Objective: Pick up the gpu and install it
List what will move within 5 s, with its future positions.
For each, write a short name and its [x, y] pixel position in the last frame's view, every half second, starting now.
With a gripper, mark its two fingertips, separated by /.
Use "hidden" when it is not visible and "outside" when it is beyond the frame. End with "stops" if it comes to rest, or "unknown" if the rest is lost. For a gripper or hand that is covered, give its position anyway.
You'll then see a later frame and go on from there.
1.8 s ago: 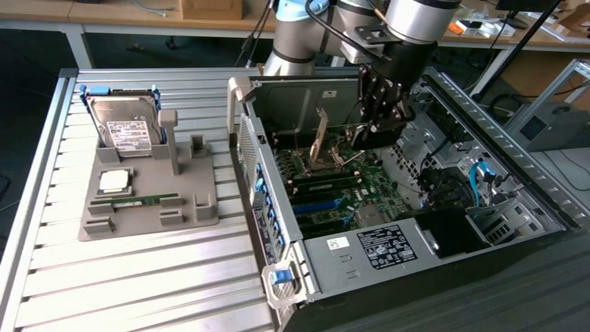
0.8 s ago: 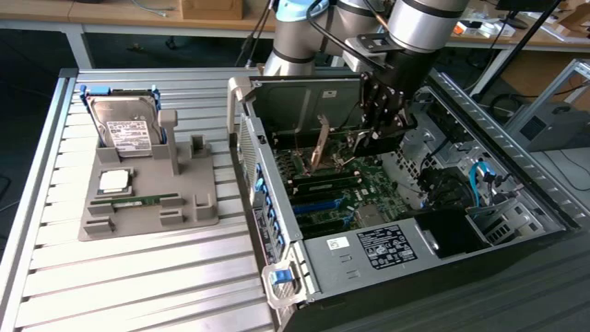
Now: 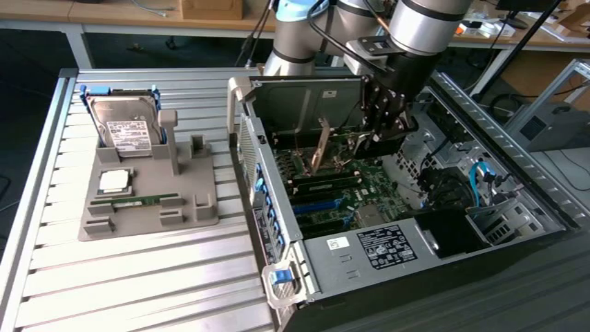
graphics card with metal bracket: [360, 146] [360, 147] [360, 148] [360, 149] [360, 150] [360, 151] [360, 152] [360, 153] [360, 155] stops
gripper: [366, 138]/[371, 145] [367, 139]/[371, 146] [367, 140]/[371, 147] [367, 141]/[371, 148] [367, 142]/[371, 149] [367, 143]/[371, 150] [366, 144]/[371, 151] [366, 146]/[371, 153] stops

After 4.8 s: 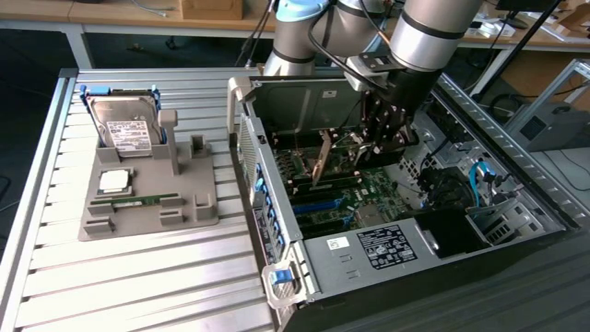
graphics card with metal bracket: [360, 158] [360, 159] [359, 161] [358, 163] [356, 164] [355, 166] stops
gripper: [367, 150]/[372, 157] [367, 151]/[372, 158] [366, 153]/[371, 161] [363, 155]/[368, 163] [362, 158]/[366, 165] stops

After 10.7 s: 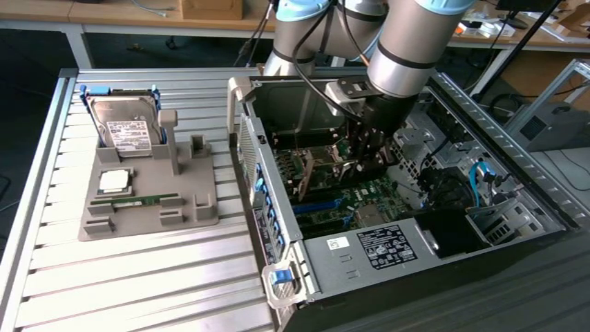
graphics card with metal bracket: [344, 174] [343, 175] [341, 175] [340, 176] [338, 176] [337, 177] [336, 177] [334, 177] stops
gripper: [351, 166]/[355, 174] [350, 167]/[354, 174] [349, 167]/[353, 175] [347, 168]/[351, 175] [346, 168]/[350, 176] [345, 169]/[349, 176] [343, 169]/[347, 177] [342, 170]/[345, 177] [340, 170]/[344, 178] stops

